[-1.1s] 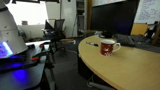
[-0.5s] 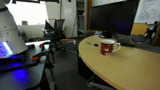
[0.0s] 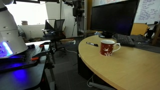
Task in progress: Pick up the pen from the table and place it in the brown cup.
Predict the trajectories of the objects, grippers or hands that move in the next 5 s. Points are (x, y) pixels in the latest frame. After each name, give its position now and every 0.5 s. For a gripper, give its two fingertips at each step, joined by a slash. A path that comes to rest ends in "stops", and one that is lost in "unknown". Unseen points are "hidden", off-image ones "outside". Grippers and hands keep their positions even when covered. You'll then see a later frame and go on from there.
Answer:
black and grey marker pen: (92, 44) (92, 44) (92, 44) (92, 44) (92, 44) (93, 44) (94, 42) (98, 35) (100, 30) (105, 33) (107, 41)
gripper: (76, 21)/(80, 20) (84, 31)/(89, 30) (89, 35)/(93, 33) (90, 35)/(93, 33) (91, 40)/(95, 38) (91, 45)/(94, 43) (94, 44)/(95, 43) (98, 37)/(100, 36) (100, 31)/(101, 30) (104, 34)/(107, 34) (106, 38)/(111, 37)

